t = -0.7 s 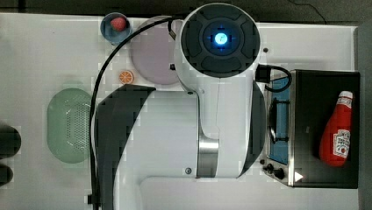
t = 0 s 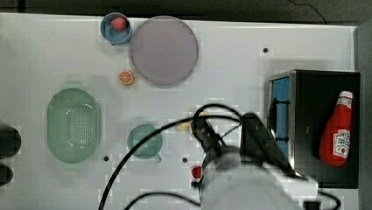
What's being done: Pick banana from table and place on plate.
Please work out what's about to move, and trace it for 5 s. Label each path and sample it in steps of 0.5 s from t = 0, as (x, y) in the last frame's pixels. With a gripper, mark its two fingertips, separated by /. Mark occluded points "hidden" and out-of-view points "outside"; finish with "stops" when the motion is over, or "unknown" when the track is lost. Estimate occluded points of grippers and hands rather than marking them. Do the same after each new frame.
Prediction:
gripper: (230, 167)/(206, 130) (210, 136)/(192, 111) (207, 146)/(194, 125) (204, 138)/(191, 118) (201, 141)/(190, 126) (192, 131)/(187, 123) (197, 134)/(191, 126) (194, 112)/(186, 102) (184, 70)/(176, 61) (171, 59)/(164, 51) (173, 63)/(164, 54)

